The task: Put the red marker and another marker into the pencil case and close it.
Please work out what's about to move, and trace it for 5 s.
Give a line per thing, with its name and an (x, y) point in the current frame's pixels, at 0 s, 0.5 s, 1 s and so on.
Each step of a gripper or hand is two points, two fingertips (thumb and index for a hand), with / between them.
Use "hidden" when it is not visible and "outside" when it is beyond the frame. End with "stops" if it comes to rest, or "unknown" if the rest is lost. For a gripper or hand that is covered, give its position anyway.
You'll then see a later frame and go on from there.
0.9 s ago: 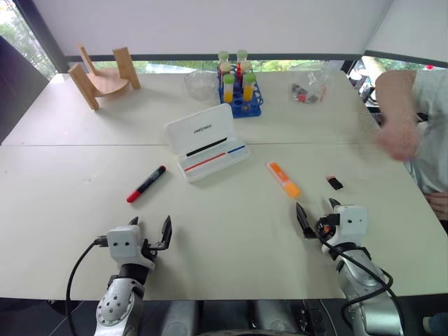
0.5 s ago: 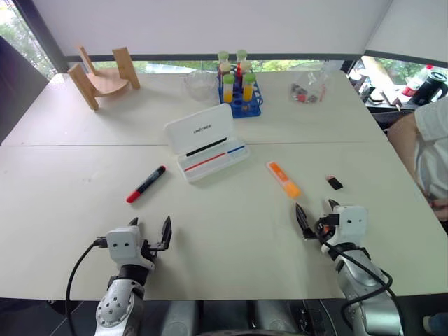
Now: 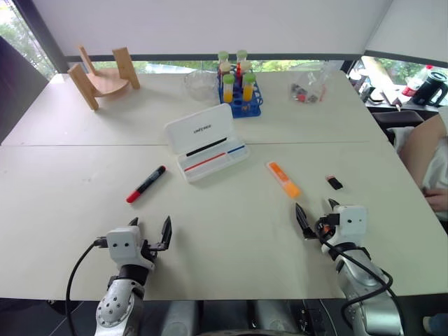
white plastic pencil case: (206, 144) (206, 143) (205, 141) (212, 144) (217, 176) (215, 180) (219, 180) (216, 180) (219, 179) (214, 180) (210, 180)
black marker with red cap: (146, 184) (146, 184) (144, 183) (143, 182) (145, 181) (143, 182) (147, 181) (142, 182) (181, 177) (196, 182) (204, 188)
orange highlighter: (283, 180) (283, 180) (283, 178) (283, 178) (285, 177) (282, 176) (286, 176) (283, 176) (285, 176) (281, 175) (276, 174)
left gripper: (137, 216)/(169, 216) (148, 188)/(182, 193) (196, 170)/(211, 188) (209, 174)/(213, 180) (201, 207)/(204, 210) (196, 198)/(197, 222) (135, 171)/(152, 188) (143, 173)/(150, 179) (189, 167)/(191, 176) (192, 158)/(197, 178) (185, 154)/(193, 185)
right gripper: (296, 203)/(328, 199) (291, 198)/(320, 184) (285, 180)/(308, 156) (283, 166)/(306, 139) (280, 159)/(304, 131) (278, 159)/(300, 131) (276, 173)/(291, 143) (284, 201)/(288, 162) (289, 202)/(293, 163) (284, 190)/(296, 159) (277, 177)/(297, 154)

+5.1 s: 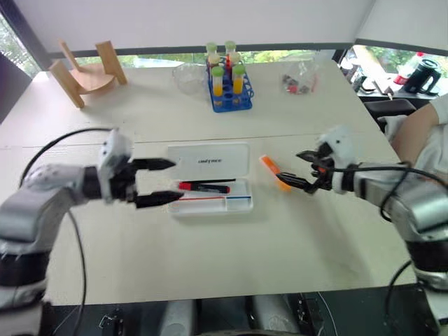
orange highlighter: (276, 174) (281, 176) (267, 183) (210, 199) (201, 203) stops
small black eraser: hidden hidden hidden (329, 175) (332, 175) (333, 175) (331, 176) (269, 182) (241, 204) stops
left gripper: (176, 164)/(185, 194) (153, 165)/(168, 195) (139, 176)/(152, 208) (143, 176)/(154, 210) (143, 174)/(155, 208) (155, 176)/(165, 211) (160, 173)/(170, 207) (160, 167)/(171, 202) (161, 169)/(173, 202) (163, 159)/(172, 182) (166, 147)/(170, 157)
right gripper: (275, 174)/(295, 155) (271, 177)/(280, 168) (258, 192)/(261, 176) (205, 206)/(207, 192) (202, 203)/(203, 175) (307, 172)/(329, 155) (320, 177)/(324, 172) (262, 185)/(264, 178) (236, 208)/(237, 201) (245, 199)/(249, 182) (259, 188)/(267, 161)
human hand on the right: outside (432, 183)/(422, 188) outside (426, 177)/(417, 181) (428, 178)/(420, 183) outside (427, 178)/(419, 183) (424, 175)/(416, 179) (423, 174)/(415, 178) outside outside

